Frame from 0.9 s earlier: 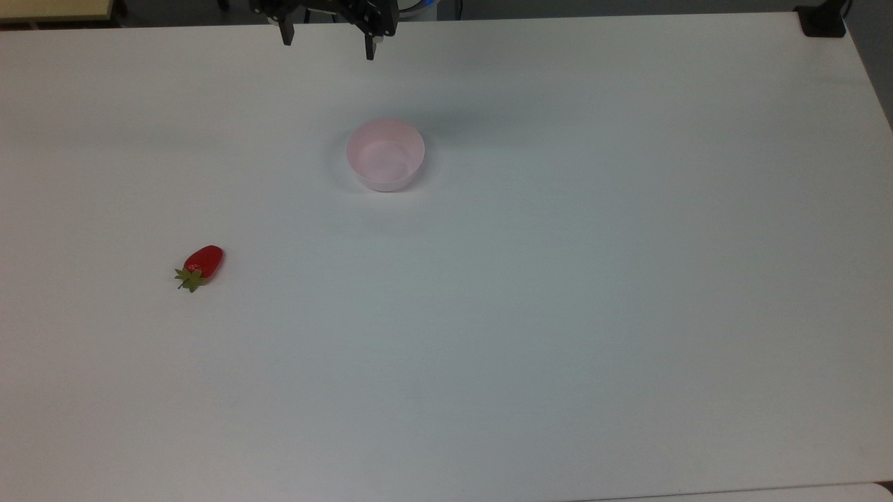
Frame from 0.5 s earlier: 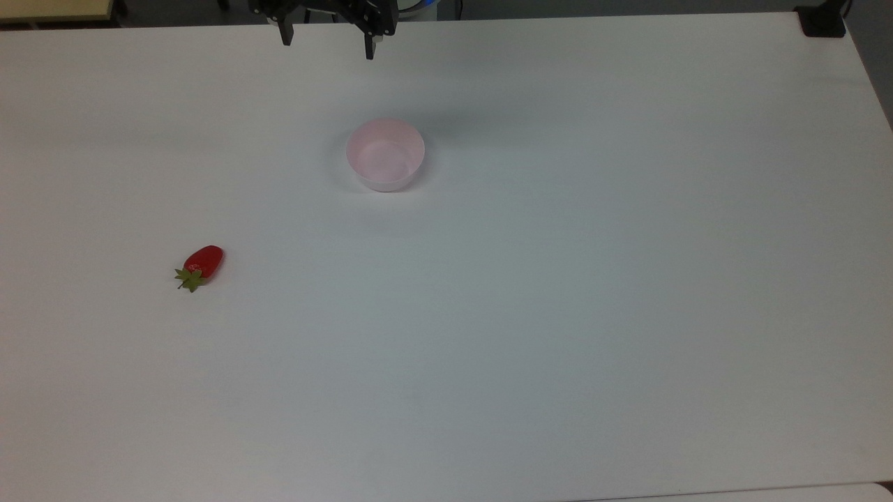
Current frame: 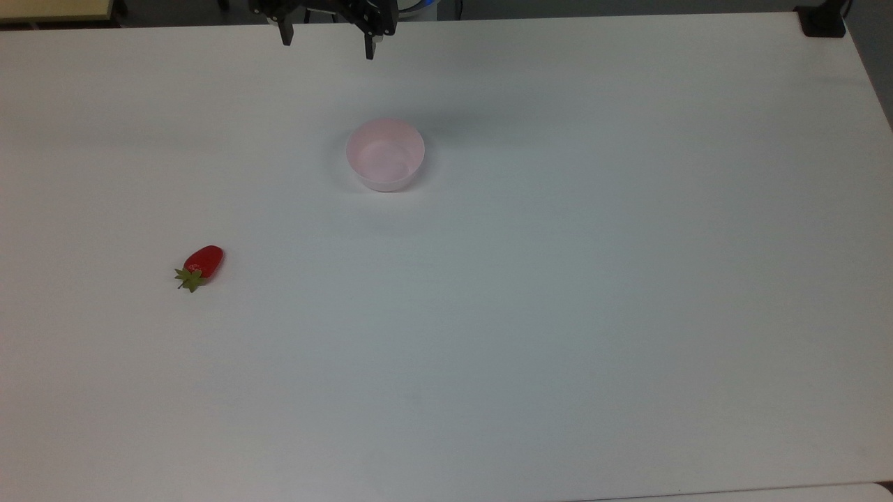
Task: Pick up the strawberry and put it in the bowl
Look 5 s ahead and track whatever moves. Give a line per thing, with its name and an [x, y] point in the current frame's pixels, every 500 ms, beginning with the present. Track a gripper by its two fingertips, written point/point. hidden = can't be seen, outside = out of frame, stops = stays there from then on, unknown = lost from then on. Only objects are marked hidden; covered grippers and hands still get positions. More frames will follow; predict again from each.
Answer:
red toy strawberry: [201, 266] [201, 266] [201, 266] [201, 266] [201, 266] [195, 266] [194, 257] [242, 222] [314, 168] [372, 144] [395, 155]
gripper: [291, 40]/[366, 51] [261, 67]/[336, 77] [221, 123]/[290, 139] [191, 191]/[243, 220] [182, 234]/[222, 265] [182, 256]/[211, 279] [178, 262]/[201, 279] [226, 224]/[254, 235] [297, 154]/[327, 160] [355, 135]/[393, 139] [352, 105]/[419, 113]

